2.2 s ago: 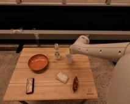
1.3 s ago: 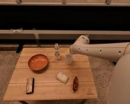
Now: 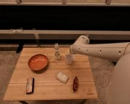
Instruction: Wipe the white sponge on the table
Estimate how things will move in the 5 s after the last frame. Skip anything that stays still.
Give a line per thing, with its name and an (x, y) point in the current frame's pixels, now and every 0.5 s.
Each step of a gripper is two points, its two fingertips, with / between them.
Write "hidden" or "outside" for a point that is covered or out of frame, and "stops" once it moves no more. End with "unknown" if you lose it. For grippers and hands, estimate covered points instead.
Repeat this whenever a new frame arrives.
robot's right gripper: (77, 51)/(65, 55) (77, 51)/(65, 55) (74, 56)/(62, 62) (69, 68)/(57, 77) (65, 75)/(54, 85) (64, 73)/(54, 83) (65, 72)/(55, 82) (64, 73)/(54, 83) (63, 74)/(54, 85) (60, 77)/(55, 83) (59, 78)/(57, 81)

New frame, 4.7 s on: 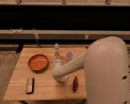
white sponge: (62, 77) (62, 77) (62, 76) (60, 74) (54, 74) (48, 78) (47, 82) (51, 84) (54, 85) stops
robot's right gripper: (60, 78)/(56, 82) (60, 78)/(58, 80) (60, 76)/(58, 78) (58, 73)/(56, 75) (51, 72)/(50, 74) (46, 78)/(44, 80) (45, 82)/(43, 85) (49, 86)/(47, 89) (52, 85)/(51, 88) stops

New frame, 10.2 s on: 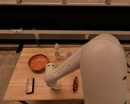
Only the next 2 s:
white sponge: (55, 85) (55, 85) (55, 84) (55, 83) (58, 81)
robot's right gripper: (53, 85)/(51, 88) (53, 85)/(51, 88) (53, 84)/(51, 87) (53, 83)/(51, 86) (55, 81)/(53, 84)

